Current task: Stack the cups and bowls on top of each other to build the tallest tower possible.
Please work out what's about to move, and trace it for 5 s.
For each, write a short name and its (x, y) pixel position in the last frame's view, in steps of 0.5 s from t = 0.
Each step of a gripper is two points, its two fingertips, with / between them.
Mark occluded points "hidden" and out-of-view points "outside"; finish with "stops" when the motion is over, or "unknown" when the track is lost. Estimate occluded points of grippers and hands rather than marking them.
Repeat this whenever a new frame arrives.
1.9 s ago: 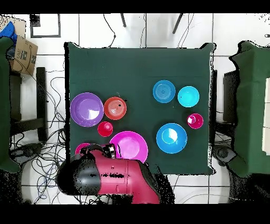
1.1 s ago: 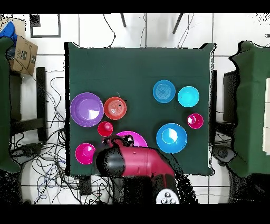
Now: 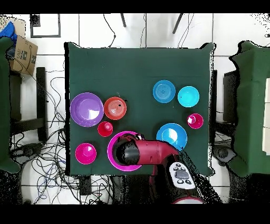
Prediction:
gripper: (128, 137)/(136, 136) (133, 132)/(141, 131) (141, 126)/(150, 126) (148, 118)/(157, 118) (151, 111)/(160, 111) (154, 111)/(162, 111) (153, 114)/(162, 114) stops

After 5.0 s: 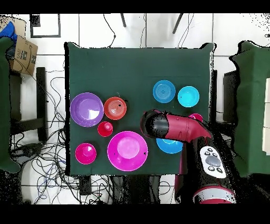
gripper: (154, 114)/(162, 114) (156, 111)/(164, 111) (159, 102)/(167, 102) (161, 95)/(170, 94) (166, 88)/(175, 87) (166, 88)/(175, 86) (167, 89)/(175, 87) (170, 89)/(178, 86) (171, 86)/(179, 84) (173, 82)/(182, 79) (175, 79)/(183, 77)

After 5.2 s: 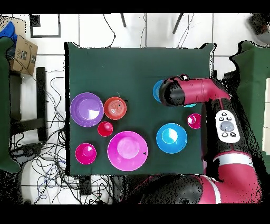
cyan cup: (189, 96) (189, 97) (191, 98) (194, 100) hidden hidden (194, 102) (193, 104) stops
blue ribbed bowl: (164, 91) (166, 91) (169, 91) stops
gripper: (175, 79)/(183, 77) (175, 85)/(182, 83) (182, 94)/(190, 94) (194, 102)/(202, 103) (196, 103)/(204, 104) (190, 103)/(198, 105) (186, 106)/(193, 109) (179, 107)/(186, 110) (175, 106)/(182, 108) (174, 106)/(182, 108) (175, 105)/(183, 105)

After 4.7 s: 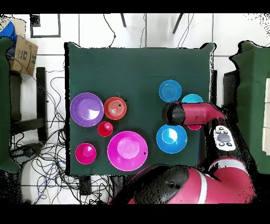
gripper: (175, 106)/(183, 107) (176, 103)/(184, 102) (178, 98)/(186, 96) (187, 97)/(195, 96) (190, 100)/(199, 98) (188, 104)/(196, 103) (185, 108)/(193, 109) (179, 108)/(188, 108) (175, 107)/(183, 108) (173, 110)/(181, 110) (174, 110)/(181, 109)

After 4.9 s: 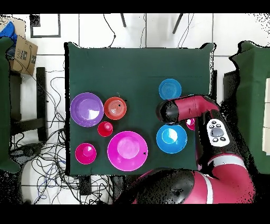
gripper: (173, 109)/(181, 109) (175, 109)/(183, 109) (179, 107)/(187, 107) (182, 106)/(190, 106) (181, 107)/(189, 106) (178, 106)/(186, 105) (184, 103)/(186, 103) (187, 102)/(187, 102) (187, 102)/(187, 102) (186, 102)/(186, 102) (184, 102)/(184, 102)

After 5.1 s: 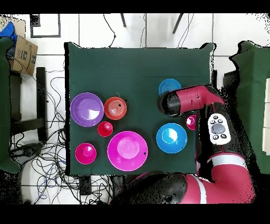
cyan cup: hidden (186, 100) (177, 98) (170, 98) (166, 98) (157, 98) hidden hidden (152, 96) stops
gripper: (183, 100)/(183, 100) (179, 99)/(179, 99) (173, 99)/(173, 99) (168, 100)/(168, 100) (165, 100)/(165, 100) (156, 100)/(156, 100) (142, 97)/(142, 97) (139, 95)/(139, 95) (144, 96)/(144, 96) (145, 94)/(145, 94) (145, 93)/(145, 93)

